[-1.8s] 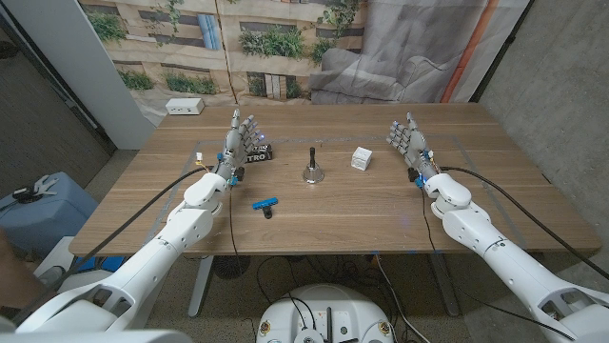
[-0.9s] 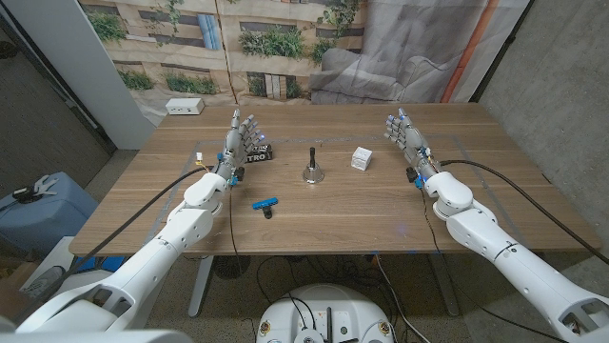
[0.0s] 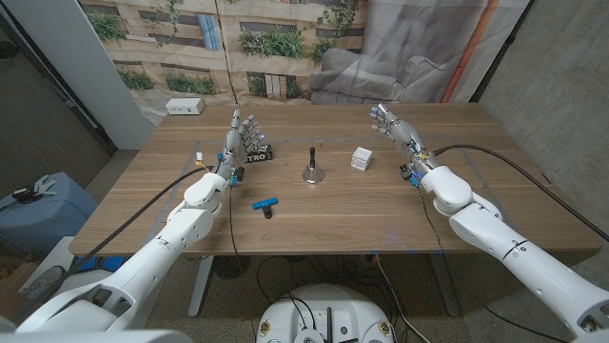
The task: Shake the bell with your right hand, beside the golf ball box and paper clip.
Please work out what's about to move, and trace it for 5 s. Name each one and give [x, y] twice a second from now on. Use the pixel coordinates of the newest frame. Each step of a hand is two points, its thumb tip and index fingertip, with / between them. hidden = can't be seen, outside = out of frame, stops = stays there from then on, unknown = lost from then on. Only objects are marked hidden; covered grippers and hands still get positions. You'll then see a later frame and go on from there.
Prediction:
right robot hand: [380, 105]/[373, 109] [360, 111]/[360, 106] [345, 122]/[349, 111] [334, 132]/[341, 117] [324, 143]/[333, 123] [317, 152]/[326, 129] [313, 159]/[320, 137] [311, 163]/[317, 141] [310, 166]/[315, 146] stops

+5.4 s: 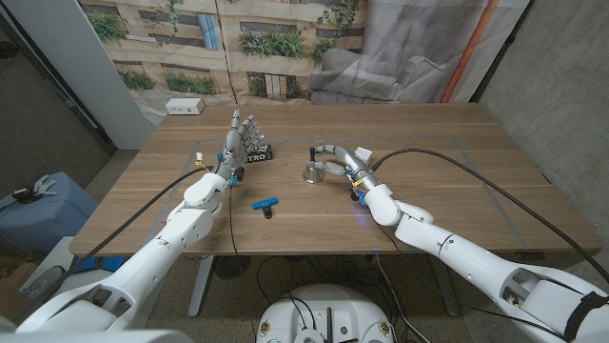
silver bell with black handle: [313, 170] [313, 170] [313, 170] [313, 170] [313, 170] [312, 170] [313, 165] [315, 161] [318, 158] [322, 154] [323, 154]
right robot hand: [309, 165]/[314, 152] [310, 163]/[313, 153] [310, 161]/[313, 153] [309, 159]/[313, 153] [310, 157]/[314, 152] [310, 155]/[314, 152] [311, 151]/[316, 147] [313, 147]/[318, 143] [316, 143]/[322, 139] [320, 140]/[326, 136] [322, 139]/[327, 136]

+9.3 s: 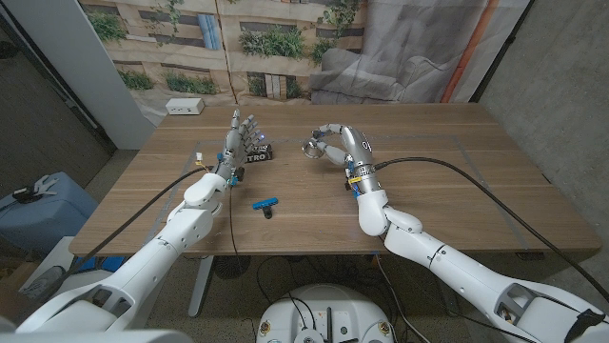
silver bell with black handle: [314, 147] [315, 149] [315, 152] [316, 154] [316, 159] [317, 163] [317, 165] [317, 163] [317, 160] [316, 157] [314, 154]
right robot hand: [313, 142]/[316, 135] [315, 142]/[318, 136] [316, 141]/[321, 137] [318, 141]/[324, 137] [319, 144]/[324, 140] [319, 146]/[324, 142] [319, 147]/[325, 144] [319, 146]/[324, 142] [317, 145]/[323, 140] [314, 144]/[319, 139] [312, 144]/[316, 138]

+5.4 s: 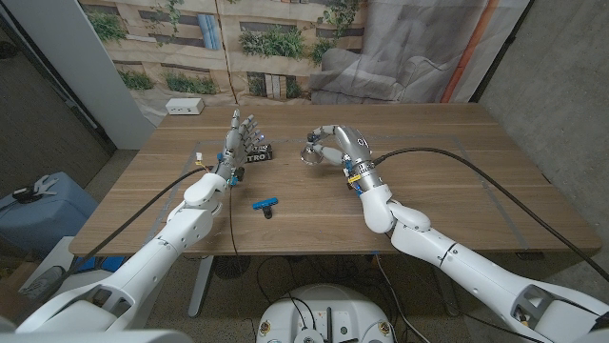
silver bell with black handle: [311, 152] [310, 150] [310, 150] [312, 150] [314, 153] [316, 156] [317, 160] [318, 164] [318, 165] [315, 164] [312, 163]
right robot hand: [308, 144]/[312, 138] [306, 144]/[310, 137] [307, 142]/[311, 136] [311, 139]/[316, 134] [314, 140]/[319, 136] [317, 141]/[323, 137] [320, 143]/[326, 139] [322, 146]/[328, 143] [321, 148]/[328, 144] [318, 148]/[324, 143] [313, 149]/[319, 144]

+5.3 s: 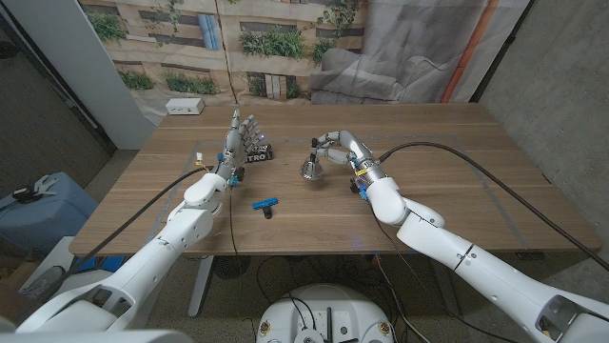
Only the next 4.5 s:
right robot hand: [311, 151]/[316, 146] [308, 154]/[312, 149] [306, 156]/[310, 151] [305, 158]/[309, 153] [305, 160]/[309, 155] [304, 161]/[310, 155] [303, 163]/[310, 154] [301, 163]/[309, 148] [300, 159]/[308, 142] [310, 143]/[320, 130]

